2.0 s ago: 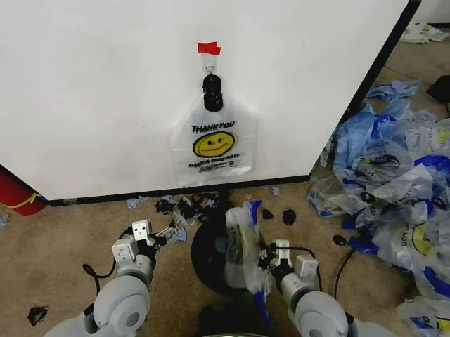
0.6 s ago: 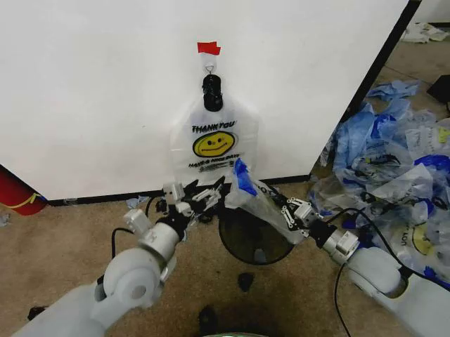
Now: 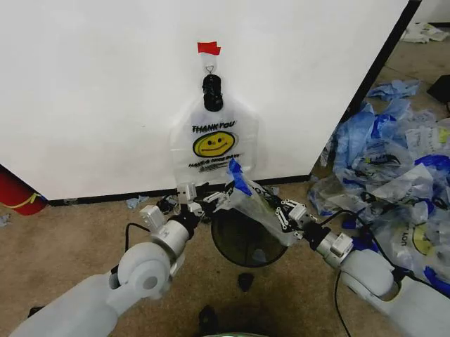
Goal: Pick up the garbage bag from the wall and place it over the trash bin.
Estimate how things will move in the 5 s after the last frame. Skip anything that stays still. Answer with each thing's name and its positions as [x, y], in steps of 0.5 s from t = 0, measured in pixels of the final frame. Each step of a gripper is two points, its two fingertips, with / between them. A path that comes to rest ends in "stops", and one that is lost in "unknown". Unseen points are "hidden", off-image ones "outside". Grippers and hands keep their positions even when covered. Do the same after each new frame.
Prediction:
clear smiley bag with blue handles: [259, 204] [260, 204] [262, 205] [263, 205] [263, 204] [263, 202] [264, 202] [265, 200] [268, 197] [270, 195] [274, 192]
black mesh trash bin: [250, 229] [251, 228] [252, 229] [252, 229] [252, 227] [254, 221] [259, 219] [259, 215] [264, 208] [267, 202] [270, 198]
robot's left gripper: [210, 184]/[234, 181] [217, 183]/[241, 180] [225, 185]/[249, 182] [236, 182]/[249, 181] [239, 182]/[239, 182] [230, 183]/[230, 183] [225, 181]/[225, 181] [222, 184]/[222, 184] [219, 184]/[219, 184] [219, 185]/[219, 185] [210, 185]/[218, 183]
robot's right gripper: [266, 194]/[266, 195] [268, 195]/[268, 195] [268, 196]/[268, 196] [269, 196]/[269, 196] [268, 196]/[268, 196] [277, 189]/[277, 189] [284, 191]/[284, 191] [286, 186]/[286, 186] [293, 182]/[293, 182] [298, 180]/[298, 180] [299, 181]/[299, 181]

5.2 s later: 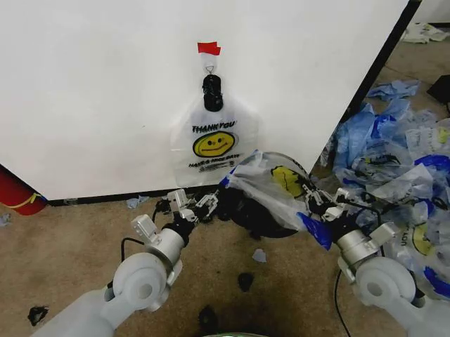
clear smiley bag with blue handles: [276, 190] [276, 187] [273, 186] [259, 184] [256, 184] [254, 185] [256, 185] stops
black mesh trash bin: [271, 195] [273, 192] [272, 191] [258, 190] [256, 190] stops
robot's left gripper: [208, 189]/[220, 185] [199, 192]/[220, 185] [196, 186]/[218, 177] [229, 200]/[254, 194] [243, 205]/[268, 200] [243, 203]/[268, 198] [243, 201]/[268, 196] [248, 200]/[261, 197] [254, 201]/[258, 200] [250, 203]/[254, 203] [258, 202]/[266, 201]
robot's right gripper: [303, 176]/[303, 176] [305, 175]/[305, 175] [309, 174]/[309, 174] [293, 172]/[293, 172] [289, 172]/[289, 172] stops

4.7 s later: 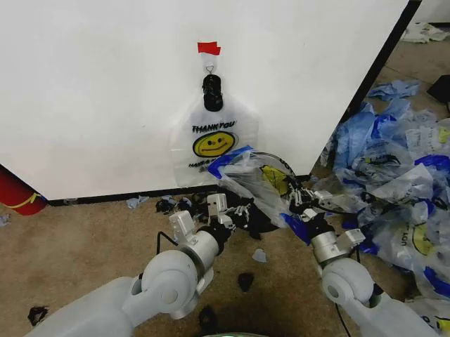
clear smiley bag with blue handles: [257, 185] [258, 186] [259, 186] [259, 185] [258, 185] [265, 183] [271, 180] [277, 178] [280, 177] [282, 176] [281, 172]
black mesh trash bin: [257, 192] [258, 194] [259, 194] [259, 193] [258, 193] [265, 188] [271, 183] [277, 178] [280, 177] [282, 175] [281, 170]
robot's left gripper: [252, 200]/[252, 200] [256, 203]/[269, 200] [248, 202]/[268, 197] [255, 198]/[261, 196] [256, 199]/[256, 199] [253, 200]/[253, 200] [246, 200]/[246, 200] [242, 196]/[242, 196] [241, 197]/[242, 197] [246, 202]/[248, 202] [240, 206]/[255, 203]
robot's right gripper: [291, 174]/[291, 174] [292, 175]/[292, 175] [293, 175]/[293, 175] [293, 174]/[292, 174] [293, 174]/[293, 174] [298, 174]/[298, 174] [306, 173]/[306, 173] [314, 169]/[314, 169] [319, 167]/[319, 167] [320, 166]/[320, 166] [321, 161]/[321, 161]

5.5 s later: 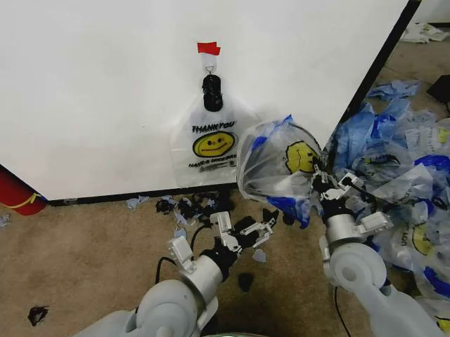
clear smiley bag with blue handles: [280, 168] [278, 168] [276, 169] [274, 169] [274, 170] [276, 172] [282, 177] [294, 178] [302, 174] [299, 172] [297, 170]
black mesh trash bin: [281, 166] [278, 166] [276, 166] [274, 166] [272, 167] [273, 169] [279, 174] [292, 178] [300, 173] [297, 173] [295, 171]
robot's left gripper: [251, 219]/[276, 213] [261, 219]/[286, 213] [268, 219]/[291, 212] [275, 215]/[285, 212] [277, 213]/[277, 213] [276, 220]/[276, 220] [276, 224]/[276, 224] [277, 226]/[277, 226] [279, 228]/[279, 228] [277, 225]/[277, 225] [271, 220]/[271, 220]
robot's right gripper: [318, 157]/[318, 157] [310, 162]/[310, 162] [310, 162]/[310, 162] [311, 161]/[311, 161] [310, 162]/[310, 162] [313, 162]/[313, 161] [319, 166]/[319, 166] [334, 166]/[334, 166] [342, 159]/[342, 159] [340, 159]/[340, 159] [336, 159]/[335, 159]

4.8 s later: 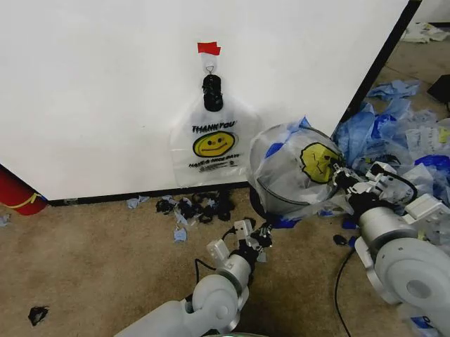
clear smiley bag with blue handles: [298, 171] [296, 167] [280, 182] [275, 188] [271, 192] [270, 192] [269, 193] [269, 197] stops
black mesh trash bin: [296, 173] [295, 168] [281, 184] [278, 190] [275, 193] [274, 194] [274, 195] [273, 199] stops
robot's left gripper: [272, 220]/[273, 220] [267, 226]/[275, 225] [223, 181]/[244, 177] [228, 184]/[256, 183] [230, 190]/[258, 191] [231, 192]/[257, 193] [235, 191]/[247, 191] [240, 190]/[240, 190] [237, 190]/[237, 190] [230, 184]/[231, 184] [231, 184]/[231, 184]
robot's right gripper: [336, 158]/[336, 158] [335, 153]/[335, 153] [316, 164]/[316, 164] [314, 169]/[314, 169] [306, 169]/[306, 170] [306, 169]/[306, 169] [306, 169]/[305, 169] [303, 176]/[303, 176] [303, 179]/[303, 179] [308, 176]/[308, 176] [309, 175]/[308, 175]

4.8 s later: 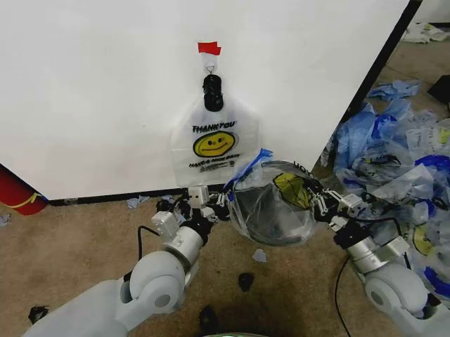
clear smiley bag with blue handles: [272, 200] [272, 198] [273, 196] [274, 194] [276, 190] [283, 185] [284, 181] [276, 182] [269, 185] [264, 190] [262, 194]
black mesh trash bin: [272, 202] [273, 199] [273, 196] [274, 194] [277, 189] [283, 184] [284, 179] [280, 181] [274, 183] [267, 188] [264, 191]
robot's left gripper: [232, 184]/[232, 184] [225, 183]/[225, 183] [224, 186]/[224, 186] [219, 189]/[226, 187] [205, 196]/[225, 194] [190, 195]/[215, 192] [212, 191]/[239, 187] [245, 190]/[258, 188] [265, 187]/[265, 187] [280, 183]/[280, 183] [276, 180]/[276, 180]
robot's right gripper: [308, 176]/[307, 176] [310, 173]/[310, 173] [311, 168]/[310, 168] [310, 169]/[310, 169] [315, 163]/[315, 163] [320, 160]/[320, 160] [316, 155]/[316, 156] [305, 157]/[305, 157] [301, 165]/[301, 165] [297, 171]/[297, 171] [294, 175]/[294, 175]

